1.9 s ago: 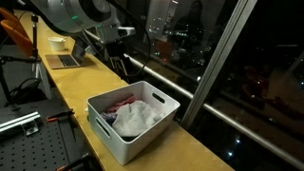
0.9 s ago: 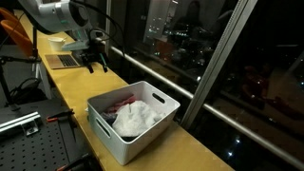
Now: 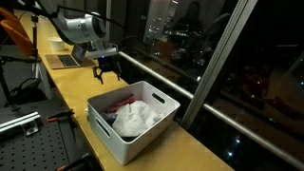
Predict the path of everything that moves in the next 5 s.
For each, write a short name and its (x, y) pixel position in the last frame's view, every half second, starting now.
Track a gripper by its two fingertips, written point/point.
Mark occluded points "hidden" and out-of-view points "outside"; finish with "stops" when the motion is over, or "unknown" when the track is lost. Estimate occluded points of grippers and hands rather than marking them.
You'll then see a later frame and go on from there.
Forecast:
red plush radish with green leaves: (101, 108) (101, 108) (101, 108) (105, 102) (113, 91) (121, 81) (134, 89) (146, 102) (149, 103) stops
gripper: (119, 80)/(104, 83) (116, 96)/(101, 99) (114, 102)/(99, 104) (112, 103)/(105, 104) (112, 96)/(111, 97) (120, 73)/(118, 73) (135, 71)/(133, 71) (139, 71)/(130, 73) (133, 60)/(118, 64) (132, 60)/(118, 64) (135, 68)/(122, 72)

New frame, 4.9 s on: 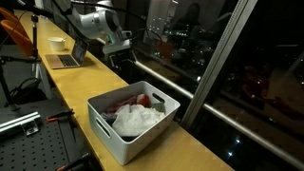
brown plush animal: hidden hidden hidden hidden hidden hidden (120, 82) (113, 72) (120, 76) (128, 99) (129, 103)
gripper: (135, 67)/(122, 70) (134, 80)/(121, 83) (133, 88)/(120, 91) (131, 93)/(119, 96) (130, 96)/(121, 98) (124, 93)/(122, 94) (117, 80)/(115, 81) (111, 71)/(109, 71) (120, 75)/(117, 76) (129, 80)/(122, 82) (131, 77)/(116, 81)

